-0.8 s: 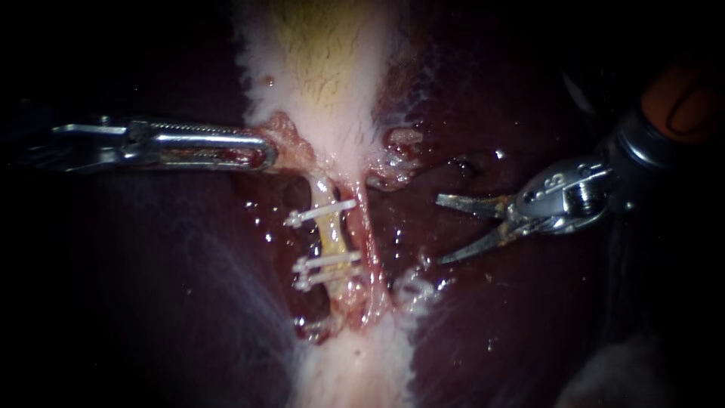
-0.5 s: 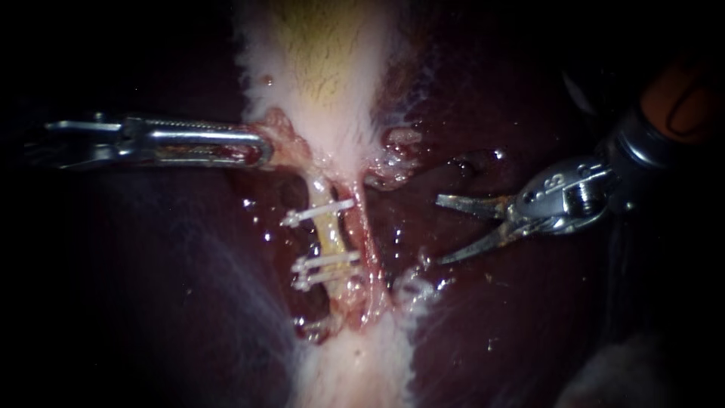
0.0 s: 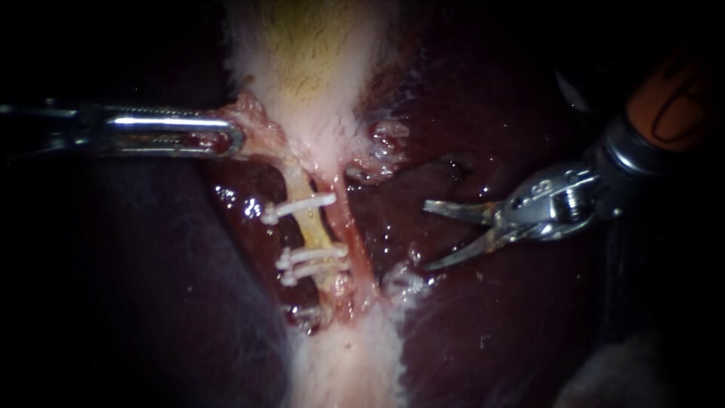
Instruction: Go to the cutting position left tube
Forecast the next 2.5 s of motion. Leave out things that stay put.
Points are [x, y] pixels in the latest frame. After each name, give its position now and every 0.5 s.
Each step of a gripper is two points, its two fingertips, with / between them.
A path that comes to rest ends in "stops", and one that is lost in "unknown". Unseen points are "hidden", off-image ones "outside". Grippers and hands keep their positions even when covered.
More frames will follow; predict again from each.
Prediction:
yellowish duct with white clips: [314, 233] [318, 240] [317, 239] [314, 239] [304, 241] [293, 244]
left gripper: [244, 136]/[241, 144] [253, 152]/[250, 160] stops
right gripper: [425, 205]/[425, 269] [341, 230]/[338, 295] [320, 225]/[311, 275] [299, 224]/[285, 263] [277, 236]/[259, 281] [255, 249]/[234, 299]

